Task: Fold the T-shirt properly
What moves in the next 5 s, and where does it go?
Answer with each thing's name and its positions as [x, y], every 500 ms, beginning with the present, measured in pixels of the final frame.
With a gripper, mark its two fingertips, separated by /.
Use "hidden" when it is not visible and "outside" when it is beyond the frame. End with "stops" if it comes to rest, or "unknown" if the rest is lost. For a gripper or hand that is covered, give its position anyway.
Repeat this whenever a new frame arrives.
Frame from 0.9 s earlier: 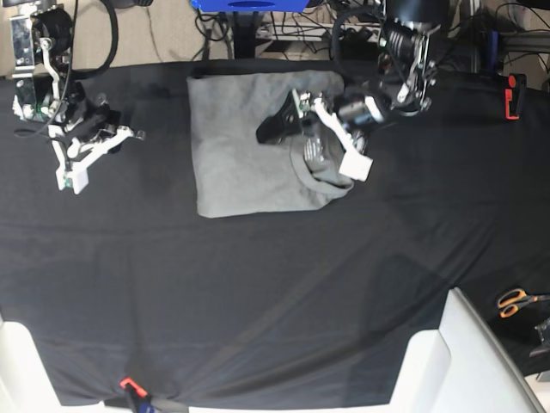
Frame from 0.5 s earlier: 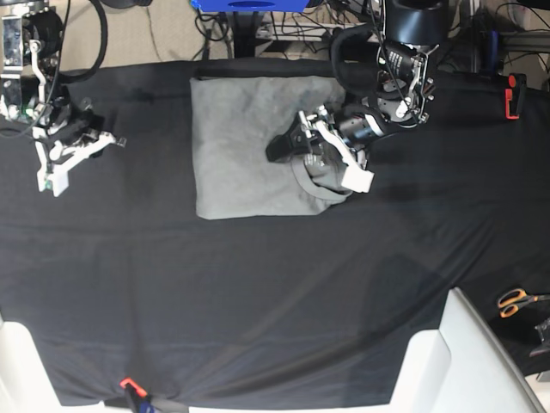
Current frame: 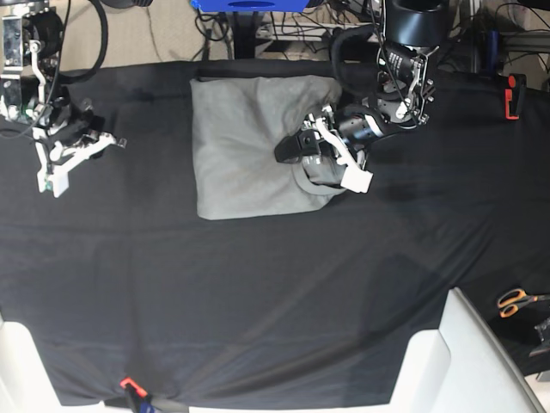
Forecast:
grey T-shirt: [266, 146] [271, 157] [277, 168] [277, 177] [263, 183] [254, 178] [253, 176] [258, 181] [255, 189] stops
robot's left gripper: [286, 149]/[282, 149] [312, 157]/[307, 156] [283, 176]/[278, 172] [285, 199]/[284, 192] [259, 209]/[260, 202] [241, 194]/[242, 187] [244, 195]/[245, 188] [256, 205]/[258, 186] [251, 253]/[256, 210] [232, 333]/[226, 272] [277, 176]/[277, 176]
robot's right gripper: [98, 158]/[97, 158] [98, 163]/[98, 163] [106, 164]/[105, 164] [105, 169]/[104, 169] [104, 179]/[104, 179] [104, 183]/[103, 183] [104, 182]/[104, 181] [104, 176]/[104, 176] [105, 176]/[104, 176] [106, 175]/[106, 174] [118, 180]/[118, 179]

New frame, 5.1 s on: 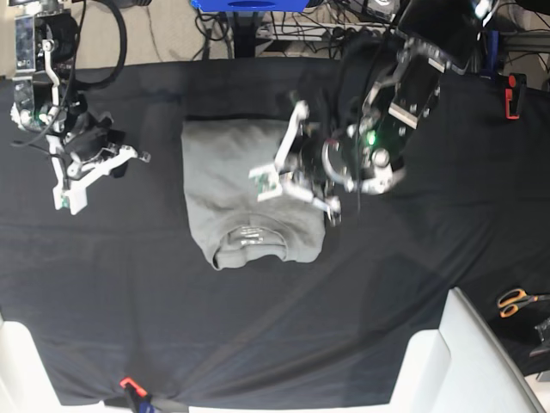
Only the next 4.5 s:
robot's left gripper: [279, 159]/[279, 159] [297, 120]/[297, 119] [315, 152]/[315, 152] [291, 148]/[291, 148] [304, 129]/[304, 129] [311, 153]/[311, 153] [304, 131]/[304, 131] [308, 138]/[308, 138] [346, 81]/[346, 81] outside
robot's right gripper: [119, 178]/[119, 178] [120, 163]/[120, 162] [140, 181]/[139, 181] [210, 168]/[210, 168] [200, 142]/[199, 142] [205, 166]/[204, 166] [226, 155]/[226, 155] [222, 152]/[222, 152] [165, 131]/[165, 132] [141, 55]/[141, 55]

